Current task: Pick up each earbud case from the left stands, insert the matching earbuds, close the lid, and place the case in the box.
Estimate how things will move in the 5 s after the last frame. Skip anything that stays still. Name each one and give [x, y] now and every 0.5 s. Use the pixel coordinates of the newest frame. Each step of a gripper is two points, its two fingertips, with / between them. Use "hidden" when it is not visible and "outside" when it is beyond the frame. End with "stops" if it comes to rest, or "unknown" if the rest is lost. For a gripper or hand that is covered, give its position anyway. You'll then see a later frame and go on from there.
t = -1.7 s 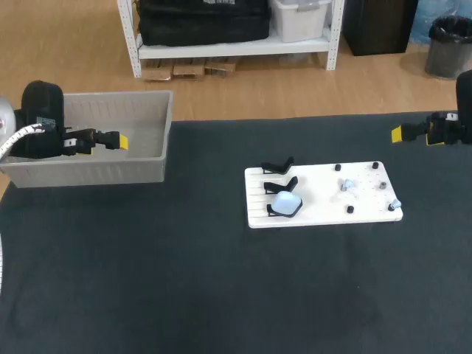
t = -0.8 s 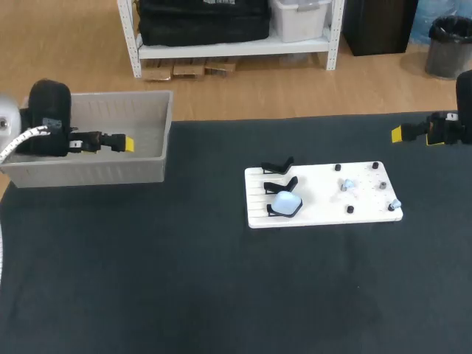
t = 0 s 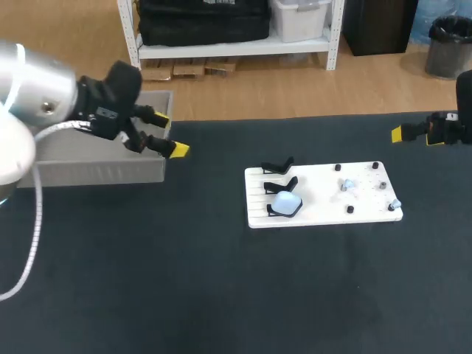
robot's left gripper: [167, 124]/[184, 149] [210, 140]/[213, 170] [240, 159]/[239, 190] [255, 175]/[255, 202] [269, 190]/[270, 211] [274, 195]/[275, 211] [279, 196]/[280, 210] [283, 198]/[284, 209] [284, 198]/[285, 211] [283, 197]/[284, 210] [285, 200]/[287, 213]

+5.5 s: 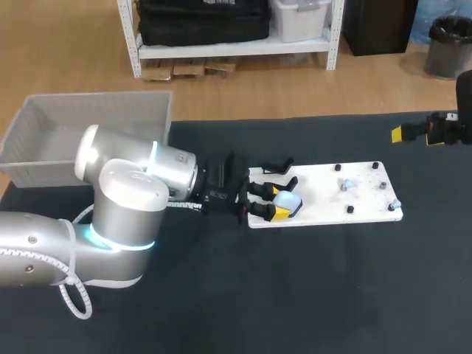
light blue earbud case: [286, 203] [286, 203] [286, 203] [287, 197] [288, 184] [289, 173] [290, 173] [292, 174] [297, 174] stops
robot's left gripper: [286, 201]/[287, 213] [285, 201]/[286, 212] [283, 201]/[284, 210] [283, 201]/[284, 209] [286, 180]/[286, 188] [287, 171]/[288, 180] [287, 171]/[288, 180] [292, 172]/[293, 181] [298, 172]/[298, 181] stops
robot's right gripper: [395, 140]/[427, 142] [395, 140]/[427, 142] [395, 140]/[427, 142] [395, 140]/[427, 142] [395, 140]/[427, 142] [395, 140]/[427, 142] [395, 140]/[427, 142] [393, 140]/[424, 141] [371, 165]/[401, 160] [343, 181]/[375, 177] [317, 188]/[350, 182]

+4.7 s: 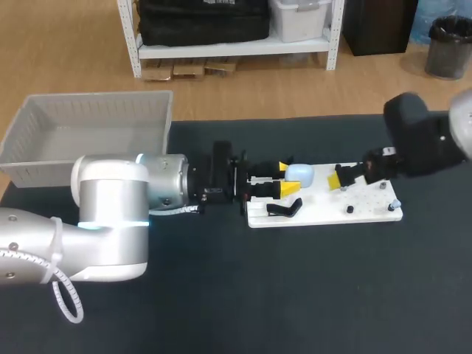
robot's right gripper: [334, 186]/[366, 181] [309, 191]/[342, 184] [301, 190]/[334, 184] [300, 186]/[334, 182] [303, 184]/[337, 181] [303, 178]/[338, 175] [323, 155]/[357, 149] [376, 175]/[413, 167] [383, 203]/[420, 190] [389, 211]/[413, 201] [390, 213]/[407, 205]

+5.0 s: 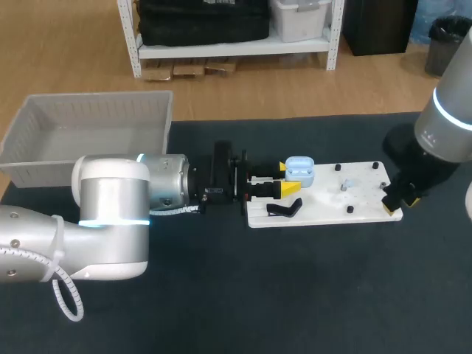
light blue earbud: hidden hidden hidden hidden hidden hidden [349, 174] [340, 169] [328, 163] [320, 158] [315, 156]
robot's right gripper: [390, 213]/[407, 205] [391, 210]/[406, 203] [391, 212]/[405, 205] [393, 212]/[402, 207] [396, 203]/[402, 201] [389, 182]/[396, 179] [347, 174]/[355, 172] [342, 173]/[350, 171] [330, 168]/[339, 169] [317, 163]/[326, 164] [314, 158]/[323, 160]

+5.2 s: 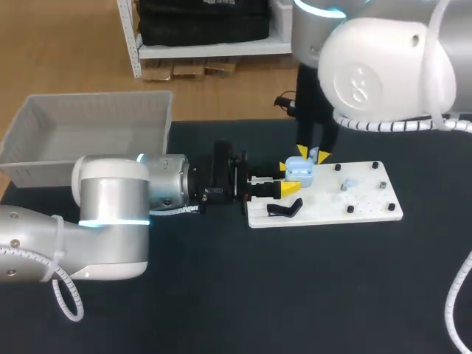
light blue earbud: [313, 156] [305, 163] [306, 164] [307, 164] [307, 164] [307, 165] [307, 165] [306, 166] stops
robot's right gripper: [311, 160]/[320, 162] [304, 167]/[312, 169] [305, 168]/[314, 170] [306, 168]/[314, 171] [307, 167]/[314, 170] [304, 168]/[311, 172] [305, 170]/[312, 174] [305, 170]/[312, 173] [305, 171]/[312, 174] stops

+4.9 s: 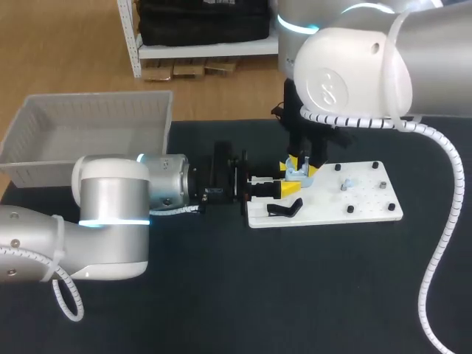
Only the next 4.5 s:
robot's right gripper: [303, 172]/[311, 177] [304, 163]/[315, 168] [343, 156]/[358, 161] [350, 161]/[369, 168] [349, 178]/[366, 183] [347, 181]/[362, 186] [345, 182]/[359, 188] [345, 184]/[357, 189] [345, 186]/[354, 189] [346, 186]/[353, 188]

